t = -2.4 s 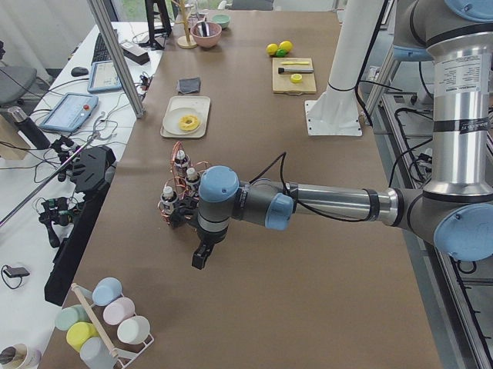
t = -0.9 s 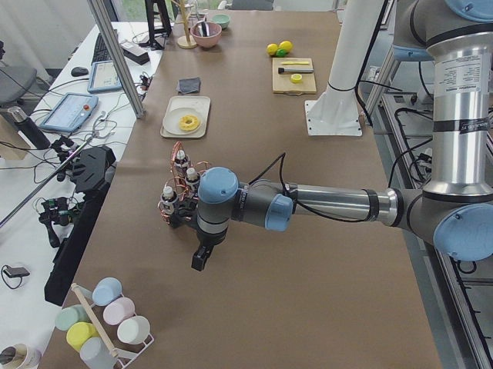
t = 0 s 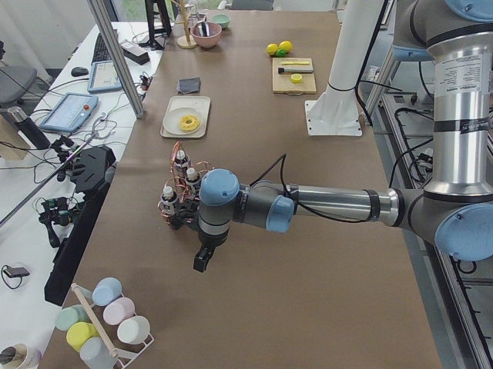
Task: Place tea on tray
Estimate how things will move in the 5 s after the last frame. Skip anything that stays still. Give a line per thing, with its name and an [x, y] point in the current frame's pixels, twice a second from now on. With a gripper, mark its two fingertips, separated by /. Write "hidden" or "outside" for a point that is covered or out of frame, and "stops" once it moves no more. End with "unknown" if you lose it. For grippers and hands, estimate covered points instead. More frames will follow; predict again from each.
robot's left gripper: [202, 268]/[216, 243] [202, 268]/[216, 243] [202, 268]/[216, 243] [201, 268]/[215, 244] [201, 267]/[215, 243] [191, 235]/[207, 215] [194, 193]/[208, 175] [203, 181]/[212, 161] [190, 179]/[199, 160] [185, 179]/[195, 161] [186, 180]/[195, 164]

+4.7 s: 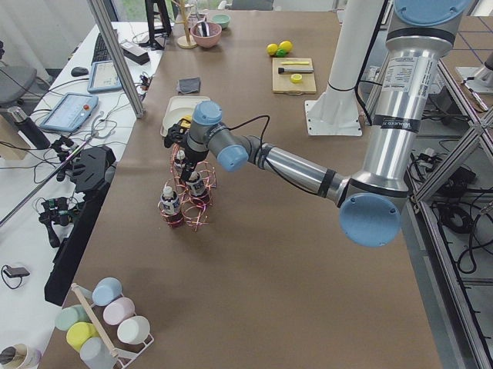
tea bottle with white cap: [196, 188] [196, 188] [196, 185] [196, 182] [195, 178] [191, 169] [202, 155] [215, 141] [226, 125] [232, 107] [237, 94]
robot's left gripper: [185, 180]/[194, 163] [187, 180]/[195, 165] [189, 178]/[194, 169] [190, 177]/[193, 170] [186, 171]/[190, 164] [183, 160]/[186, 152] [186, 144]/[189, 137] [206, 125]/[209, 118] [220, 108]/[223, 101] [227, 84]/[228, 78] [231, 77]/[232, 71]

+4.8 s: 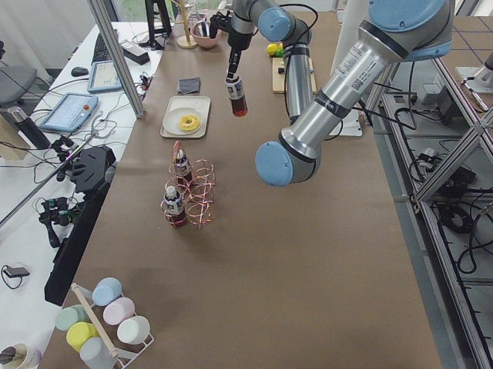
tea bottle with white cap: [236, 95] [240, 93] [244, 90] [246, 94] [248, 98] [249, 103] stops
robot's left gripper: [230, 78]/[231, 73] [233, 74]/[234, 69] [239, 74]/[240, 70] [242, 79]/[243, 74] [245, 88]/[246, 84] [245, 92]/[246, 86] [245, 88]/[248, 76] [244, 91]/[248, 78] [234, 107]/[238, 94] [229, 136]/[235, 124] [215, 170]/[227, 157]

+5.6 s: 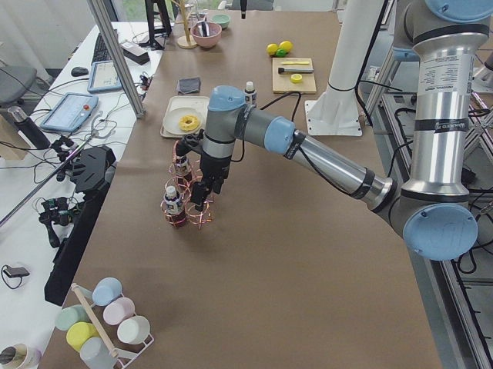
tea bottle with white cap: [250, 103] [250, 103] [250, 103] [250, 103] [250, 103] [250, 103] [250, 103] [247, 101] [237, 93] [224, 86] [206, 83]
robot's left gripper: [199, 210]/[215, 194] [195, 235]/[214, 216] [194, 249]/[212, 227] [192, 261]/[212, 239] [192, 263]/[212, 240] [189, 262]/[210, 240] [189, 263]/[209, 240] [189, 264]/[209, 242] [189, 264]/[209, 242] [188, 263]/[208, 240] [186, 260]/[206, 238]
robot's right gripper: [242, 20]/[241, 15] [244, 46]/[246, 39] [245, 61]/[248, 53] [247, 76]/[248, 66] [247, 83]/[248, 72] [248, 87]/[249, 76] [247, 88]/[248, 81] [246, 87]/[247, 83] [239, 79]/[240, 76] [218, 65]/[219, 61] [188, 58]/[190, 54]

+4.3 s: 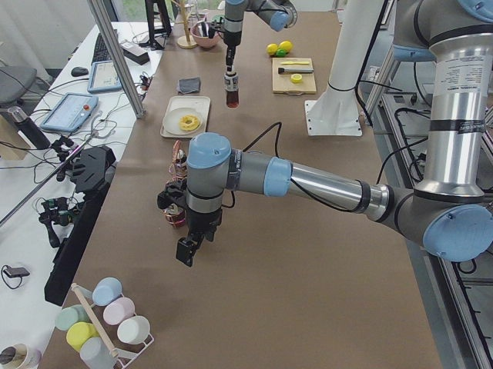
tea bottle with white cap: [231, 88] [213, 84] [195, 81] [188, 82] [189, 85] stops
robot's right gripper: [228, 71]/[229, 67] [199, 59]/[200, 55] [181, 61]/[183, 57] [182, 70]/[184, 66] [184, 72]/[185, 68] [183, 73]/[185, 68] [182, 72]/[187, 62] [198, 53]/[202, 43] [222, 35]/[223, 24] [223, 23]/[220, 13] [231, 14]/[228, 7]

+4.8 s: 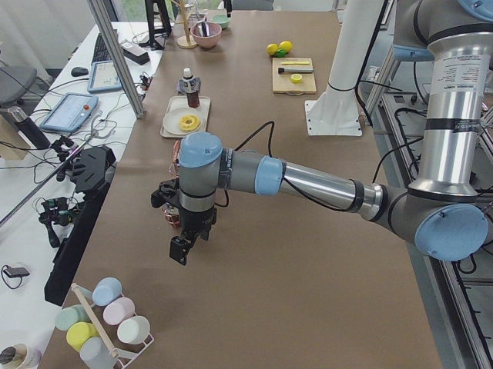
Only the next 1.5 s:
robot's left gripper: [183, 263]/[203, 240] [184, 265]/[205, 242] [187, 265]/[207, 242] [196, 277]/[213, 252]
robot's right gripper: [227, 18]/[224, 9] [240, 7]/outside [243, 3]/outside [243, 2]/outside

